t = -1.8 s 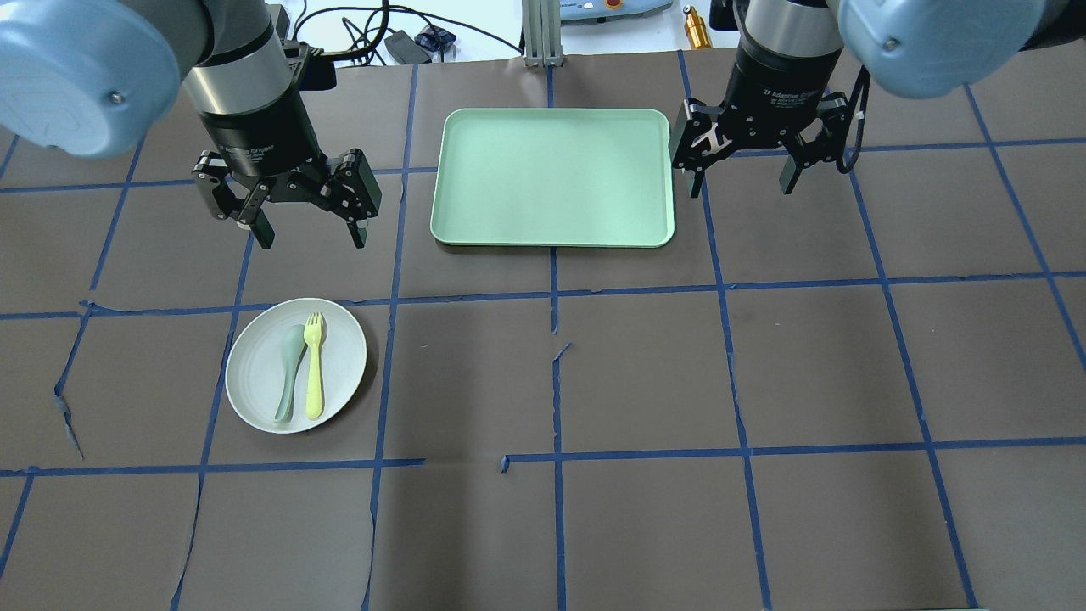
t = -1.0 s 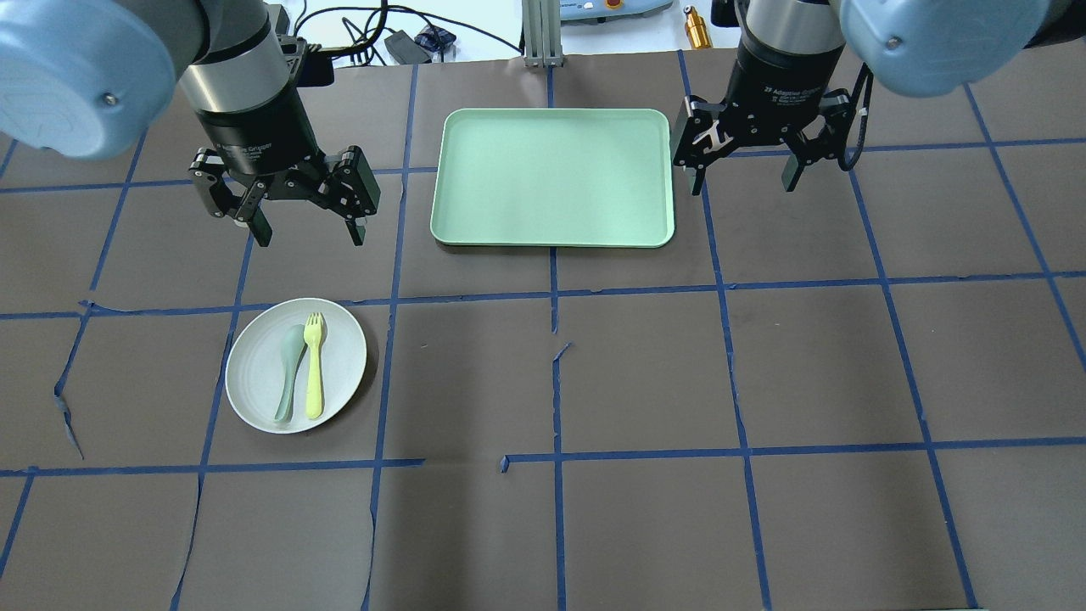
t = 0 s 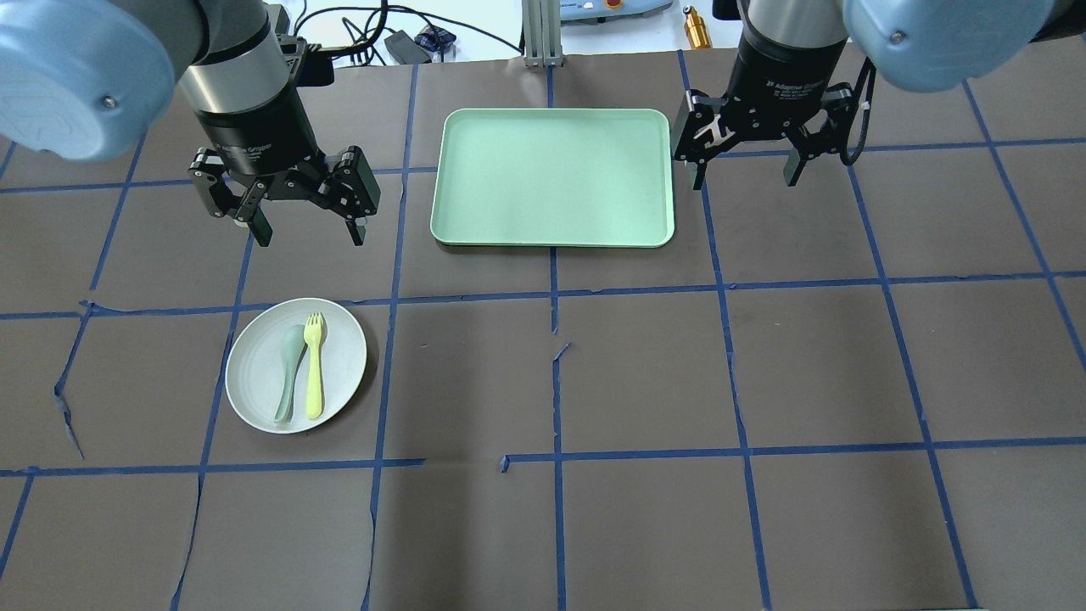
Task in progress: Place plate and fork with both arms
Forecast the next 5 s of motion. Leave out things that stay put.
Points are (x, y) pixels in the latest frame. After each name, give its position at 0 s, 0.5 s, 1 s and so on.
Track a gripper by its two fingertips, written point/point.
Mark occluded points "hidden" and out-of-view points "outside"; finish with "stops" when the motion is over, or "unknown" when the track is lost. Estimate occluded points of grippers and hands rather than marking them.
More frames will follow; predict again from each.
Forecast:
white round plate: (295, 365) (295, 365) (295, 365) (295, 365) (295, 365) (295, 365) (290, 369) (284, 365) (295, 339) (350, 265) (416, 220)
yellow plastic fork: (314, 365) (314, 365) (314, 365) (314, 365) (314, 365) (313, 365) (304, 373) (297, 370) (309, 345) (362, 272) (427, 226)
pale green spoon: (290, 372) (290, 372) (290, 372) (290, 372) (290, 372) (290, 372) (279, 375) (270, 369) (281, 345) (336, 274) (402, 230)
robot's left gripper: (273, 242)/(359, 240) (272, 243)/(357, 241) (238, 253)/(318, 250) (188, 299)/(256, 288) (185, 364)/(241, 353) (204, 393)/(249, 385) (227, 402)/(250, 399) (216, 376)/(218, 376) (233, 353)/(235, 352) (270, 293)/(272, 292) (380, 215)/(382, 213)
robot's right gripper: (700, 183)/(785, 180) (707, 184)/(793, 180) (706, 188)/(791, 184) (706, 190)/(790, 185) (705, 192)/(789, 188) (704, 197)/(788, 193) (704, 204)/(788, 200) stops

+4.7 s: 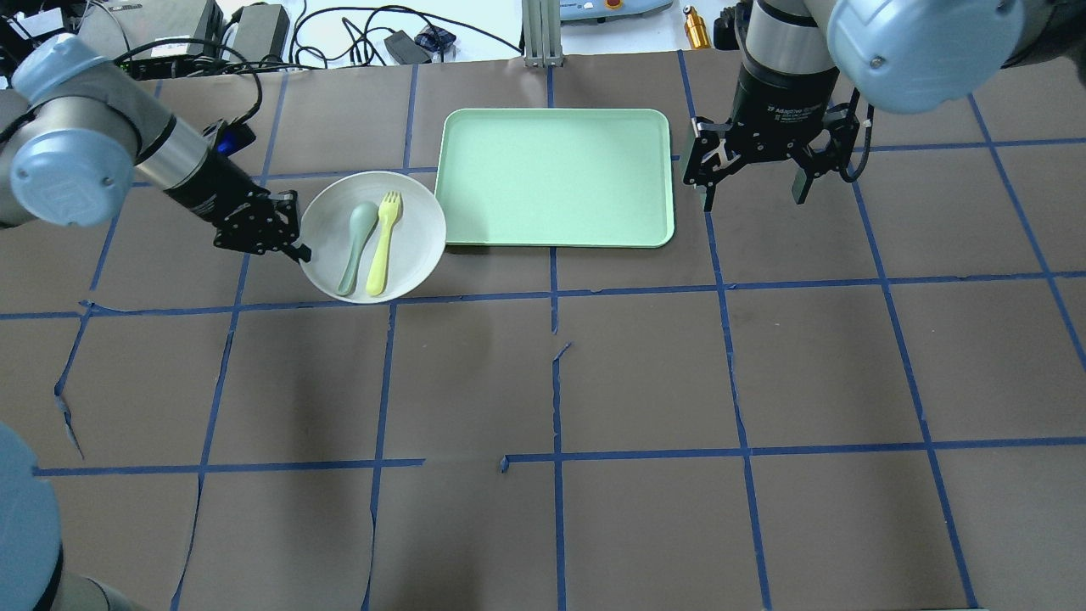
white round plate: (372, 236) (439, 212) (506, 188) (559, 170) (567, 172) stops
yellow plastic fork: (383, 243) (448, 218) (513, 193) (564, 176) (573, 180) (577, 182) stops
pale green spoon: (358, 246) (425, 222) (491, 198) (544, 180) (553, 182) stops
robot's left gripper: (305, 262)/(307, 261) (416, 198)/(418, 197) (482, 190)/(484, 189) (509, 197)/(511, 196) (495, 179)/(522, 166) (375, 170)/(433, 166) (323, 195)/(382, 196) (326, 209)/(384, 210) stops
robot's right gripper: (710, 204)/(794, 198) (709, 207)/(791, 201) (707, 209)/(789, 204) (703, 204)/(783, 198) (689, 176)/(766, 172) (637, 133)/(702, 139) (591, 146)/(636, 152) (580, 165)/(611, 168) (574, 173)/(604, 176) (573, 180)/(602, 183) (579, 185)/(596, 186)

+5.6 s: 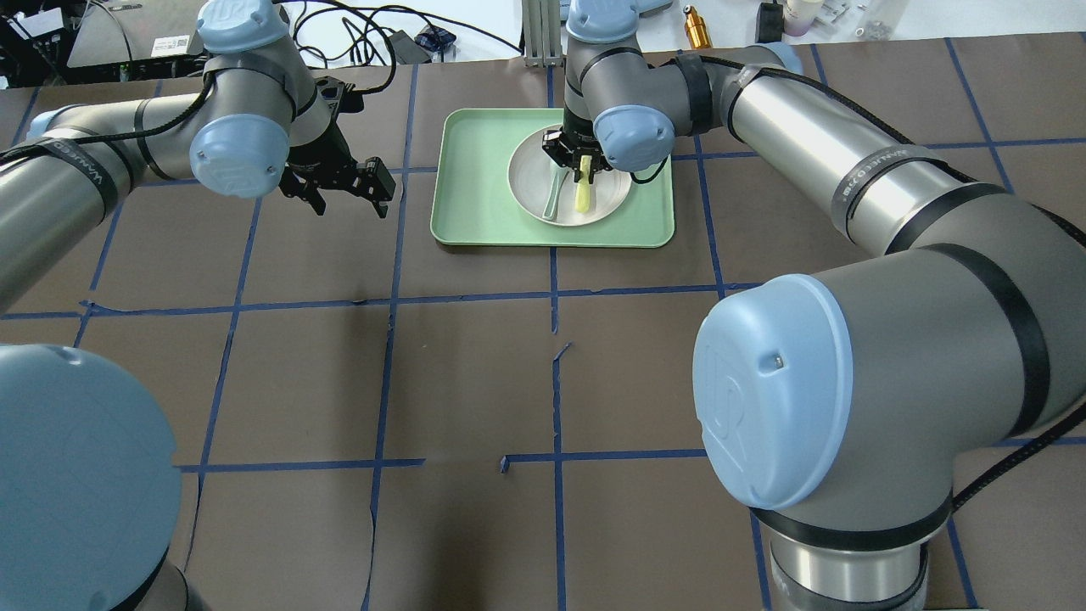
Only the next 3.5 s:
yellow plastic fork: (584, 171) (616, 172) (649, 173) (652, 176) stops
robot's left gripper: (325, 212)/(382, 214) (320, 211)/(377, 212) (321, 210)/(378, 211) (321, 210)/(378, 211) (313, 199)/(372, 201) (289, 208)/(356, 204) (261, 220)/(338, 211) (265, 223)/(346, 216)
robot's right gripper: (582, 174)/(593, 175) (622, 146)/(633, 147) (652, 176)/(663, 176) (647, 184)/(658, 183) (635, 170)/(682, 168) (654, 168)/(722, 163) (683, 197)/(766, 191) (693, 216)/(781, 210)

